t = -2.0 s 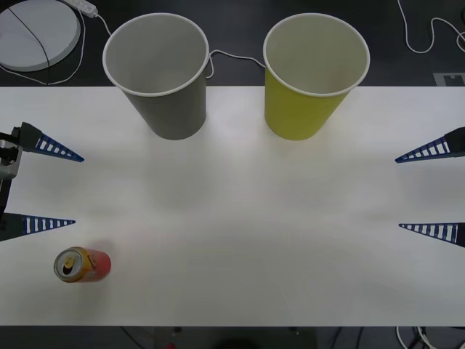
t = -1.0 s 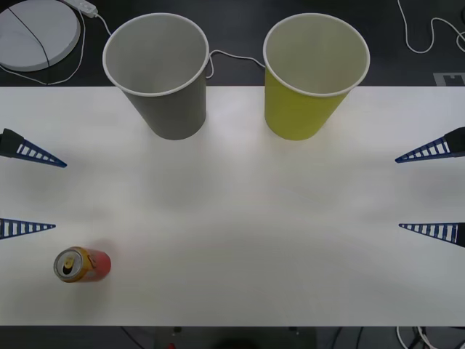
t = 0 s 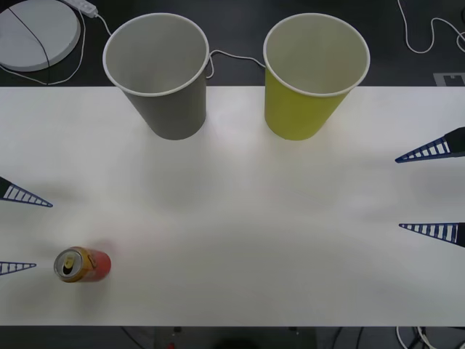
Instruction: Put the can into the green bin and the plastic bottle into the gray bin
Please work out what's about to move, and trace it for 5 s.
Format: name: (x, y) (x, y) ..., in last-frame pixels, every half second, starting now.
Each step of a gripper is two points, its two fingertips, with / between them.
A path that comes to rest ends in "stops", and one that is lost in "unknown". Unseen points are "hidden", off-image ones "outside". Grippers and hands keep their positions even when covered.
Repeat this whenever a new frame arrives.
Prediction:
red and gold soda can: (83, 265) (83, 265) (83, 265) (83, 265) (83, 265) (83, 265) (85, 262) (84, 256) (72, 238) (60, 215) (51, 192)
robot's left gripper: (35, 264)/(51, 209) (37, 283)/(54, 230) (39, 296)/(56, 242) (56, 301)/(67, 247) (81, 294)/(87, 242) (98, 289)/(99, 240) (102, 277)/(102, 249) (102, 266)/(102, 254) (89, 247)/(90, 236) (76, 226)/(77, 215) (66, 201)/(67, 190)

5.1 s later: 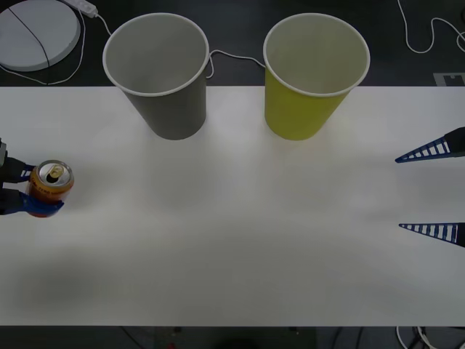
red and gold soda can: (49, 189) (64, 165) (78, 142) (132, 101) (207, 51) (274, 10) (318, 3) (332, 18) (317, 53) (303, 88) (301, 98)
robot's left gripper: (66, 198)/(67, 187) (72, 179)/(72, 167) (99, 156)/(99, 143) (151, 117)/(149, 105) (223, 69)/(219, 58) (286, 22)/(279, 12) (334, 9)/(325, 0) (349, 18)/(339, 9) (352, 24)/(333, 7) (363, 28)/outside (328, 14)/outside

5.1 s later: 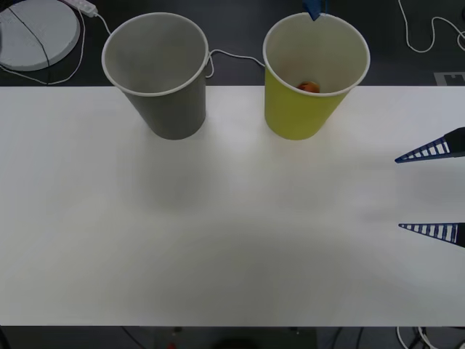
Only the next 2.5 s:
robot's left gripper: (311, 15)/outside (244, 33)/outside (177, 84)/(163, 39) (107, 138)/(103, 84) (72, 186)/(77, 126) (69, 206)/(79, 148)

